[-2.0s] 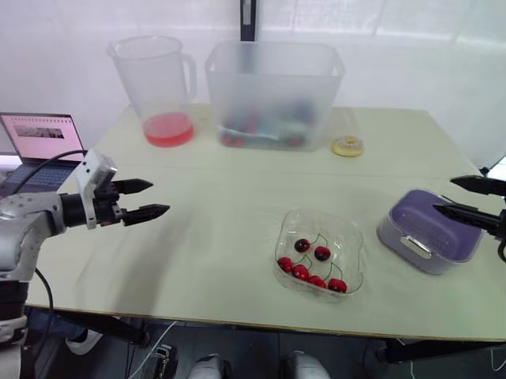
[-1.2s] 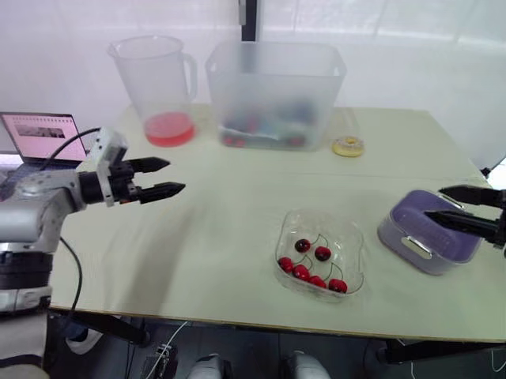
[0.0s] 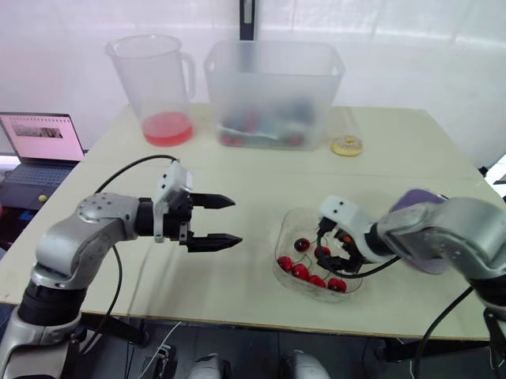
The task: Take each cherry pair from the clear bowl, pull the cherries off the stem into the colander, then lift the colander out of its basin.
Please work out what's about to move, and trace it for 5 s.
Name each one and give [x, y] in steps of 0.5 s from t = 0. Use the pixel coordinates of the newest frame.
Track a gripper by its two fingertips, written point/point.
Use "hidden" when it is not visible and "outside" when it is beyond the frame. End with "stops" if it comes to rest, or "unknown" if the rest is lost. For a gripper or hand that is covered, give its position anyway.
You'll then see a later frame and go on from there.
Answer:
red cherry: [322, 253] [321, 253] [310, 239] [302, 187] [292, 180] [282, 172] [274, 167] [279, 171] [283, 175] [287, 179] [291, 179]
red cherry: [302, 246] [302, 246] [295, 237] [280, 194] [269, 188] [258, 182] [251, 177] [254, 180] [258, 183] [262, 186] [264, 185]
green forked cherry stem: [319, 239] hidden [309, 227] [294, 172] [284, 165] [274, 159] [267, 154] [272, 157] [277, 161] [282, 164] [286, 164]
left gripper: [236, 204]/[243, 239] [235, 201]/[243, 235] [245, 185]/[254, 220] [263, 145]/[276, 160] [265, 142]/[275, 153] [268, 140]/[274, 146] [271, 138]/[275, 141] [277, 142]/[281, 144] [283, 145]/[287, 148] [288, 149]/[292, 152] [292, 150]/[296, 152]
right gripper: [324, 240]/[317, 262] [321, 244]/[312, 263] [311, 232]/[308, 246] [299, 179]/[303, 196] [289, 171]/[293, 189] [280, 163]/[282, 182] [273, 158]/[274, 177] [279, 162]/[274, 180] [285, 166]/[274, 184] [290, 168]/[275, 185] [294, 170]/[274, 187]

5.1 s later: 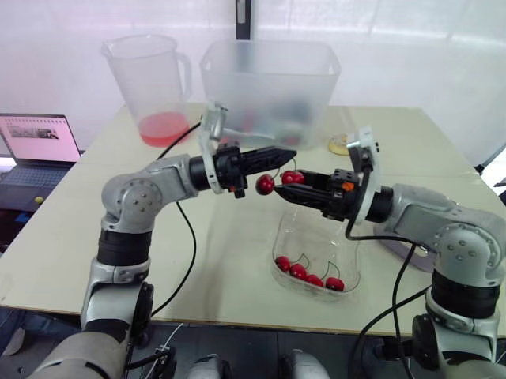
red cherry: [292, 179] [293, 184] [349, 186] [406, 188] [421, 220] hidden hidden hidden hidden hidden [426, 245]
red cherry: [265, 185] [266, 186] [268, 188] [269, 189] [270, 195] [275, 193] [280, 189] [283, 188] [282, 193] [307, 206] [385, 199]
green forked cherry stem: [287, 164] [288, 165] [286, 168] [285, 171] [285, 177] [291, 173] [297, 169] [300, 169] [299, 171] [294, 171] [288, 171]
left gripper: [293, 150]/[297, 152] [296, 151]/[300, 153] [296, 152]/[300, 154] [296, 152]/[300, 155] [296, 158]/[300, 160] [300, 154]/[304, 156] [306, 149]/[310, 151] [310, 148]/[314, 151] [310, 151]/[314, 154] [310, 149]/[314, 151] [303, 150]/[307, 152]
right gripper: [295, 171]/[274, 187] [295, 176]/[276, 188] [349, 178]/[332, 191] [403, 181]/[387, 193] [432, 203]/[412, 218] [380, 185]/[364, 206] [314, 177]/[303, 193] [279, 181]/[266, 192] [279, 187]/[266, 198] [305, 200]/[292, 211] [383, 193]/[370, 204]

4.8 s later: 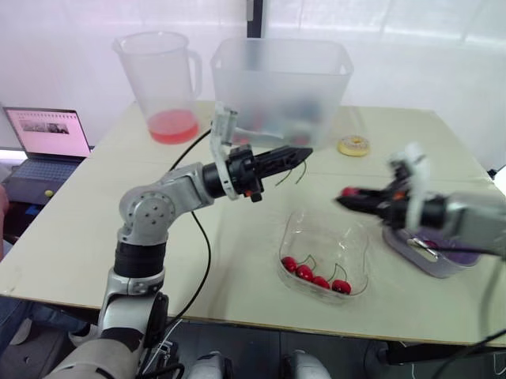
red cherry: [350, 194] [437, 205] [424, 215] [411, 225] [409, 227] [409, 227] hidden hidden hidden hidden hidden
green forked cherry stem: [293, 170] [281, 174] [248, 187] [215, 201] [177, 221] [169, 226] stops
left gripper: [309, 148]/[313, 150] [295, 153]/[299, 156] [259, 168]/[263, 170] [224, 183]/[227, 185] [180, 204]/[183, 206] [141, 172]/[149, 174] [155, 179]/[162, 191] [181, 199]/[187, 223] [207, 219]/[212, 255] [208, 217]/[214, 252] [208, 215]/[216, 250]
right gripper: [348, 189]/[334, 199] [436, 199]/[422, 211] [382, 182]/[375, 207] [327, 165]/[328, 202] [303, 163]/[302, 201] [312, 168]/[310, 205] [319, 188]/[316, 224] [325, 213]/[320, 246] [331, 237]/[323, 268] [327, 248]/[321, 274] [323, 259]/[319, 280]

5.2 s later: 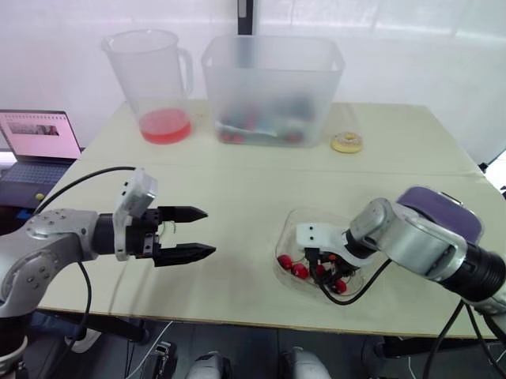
red cherry: [318, 272] [319, 266] [320, 261] [321, 260] [321, 258] hidden hidden hidden [317, 245] stops
red cherry: [337, 286] [334, 283] [332, 280] [331, 278] [330, 277] [317, 262] [301, 244] stops
green forked cherry stem: hidden hidden [344, 271] [344, 270] [343, 269] hidden hidden hidden hidden hidden [311, 227]
left gripper: [209, 215]/[217, 249] [208, 217]/[217, 250] [208, 220]/[217, 252] [212, 216]/[220, 249] [215, 213]/[223, 246] [218, 213]/[226, 247] [220, 215]/[229, 248] [226, 211]/[232, 245] [232, 207]/[236, 240] stops
right gripper: [321, 264]/[318, 283] [307, 244]/[308, 264] [293, 225]/[299, 245] [307, 235]/[307, 254] [321, 246]/[316, 263] [311, 234]/[312, 256] [296, 217]/[304, 245] [303, 222]/[304, 249] [316, 234]/[306, 257] [320, 236]/[310, 253] [321, 235]/[313, 249]

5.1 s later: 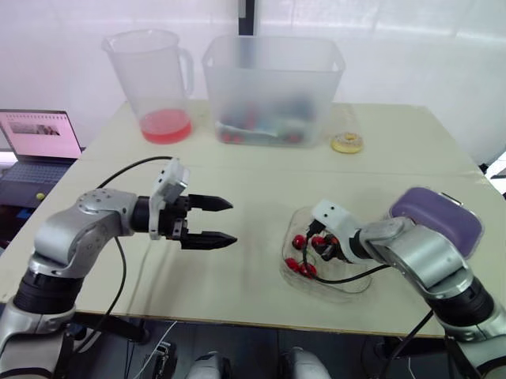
red cherry: [319, 243] [323, 235] [296, 158] [283, 161] [282, 161] [282, 160] [281, 161] [281, 162] [277, 171] [281, 191] [289, 202]
red cherry: [300, 242] [300, 238] [274, 173] [266, 176] [265, 175] [265, 173] [266, 174] [267, 176] [261, 185] [260, 202] [266, 213]
green forked cherry stem: [311, 227] [314, 221] [286, 149] [276, 152] [276, 151] [277, 150] [277, 151] [277, 152] [273, 161] [276, 180] [285, 191]
left gripper: [233, 206]/[238, 239] [236, 189]/[244, 216] [246, 122]/[265, 126] [274, 128]/[297, 135] [276, 129]/[293, 135] [277, 131]/[289, 134] [280, 134]/[288, 137] [282, 138]/[288, 139] [278, 148]/[283, 150] [283, 167]/[287, 170] [294, 178]/[298, 181]
right gripper: [321, 235]/[314, 248] [327, 227]/[327, 243] [296, 150]/[300, 168] [285, 153]/[289, 171] [285, 153]/[288, 170] [284, 152]/[287, 170] [284, 153]/[287, 170] [283, 154]/[287, 171] [308, 153]/[297, 181] [307, 171]/[291, 200] [291, 189]/[275, 210]

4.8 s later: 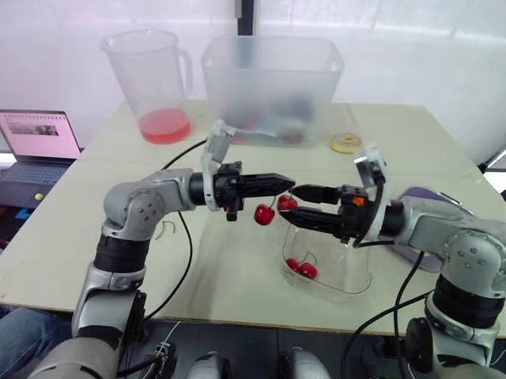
red cherry: [287, 205] [292, 199] [295, 200] [308, 231] [463, 197] [442, 241] hidden hidden hidden hidden hidden
red cherry: [264, 214] [268, 212] [270, 210] [270, 207] [262, 199] [259, 197] [274, 189] [280, 188] [281, 188] [282, 193] [284, 208]
green forked cherry stem: [283, 192] [287, 189] [289, 188] [285, 186] [276, 178] [274, 175] [290, 165] [295, 164] [296, 165] [295, 166] [294, 170]
left gripper: [292, 180]/[296, 183] [296, 176]/[300, 178] [296, 174]/[300, 177] [296, 171]/[300, 174] [283, 162]/[287, 164] [279, 160]/[283, 163] [297, 148]/[301, 150] [303, 146]/[307, 148] stops
right gripper: [290, 190]/[278, 212] [292, 188]/[271, 206] [293, 190]/[277, 203] [293, 227]/[289, 235] [456, 191]/[441, 200] [454, 201]/[435, 220] [326, 183]/[317, 202] [274, 182]/[266, 194] [261, 183]/[256, 191] [264, 188]/[260, 194] [266, 205]/[263, 211]

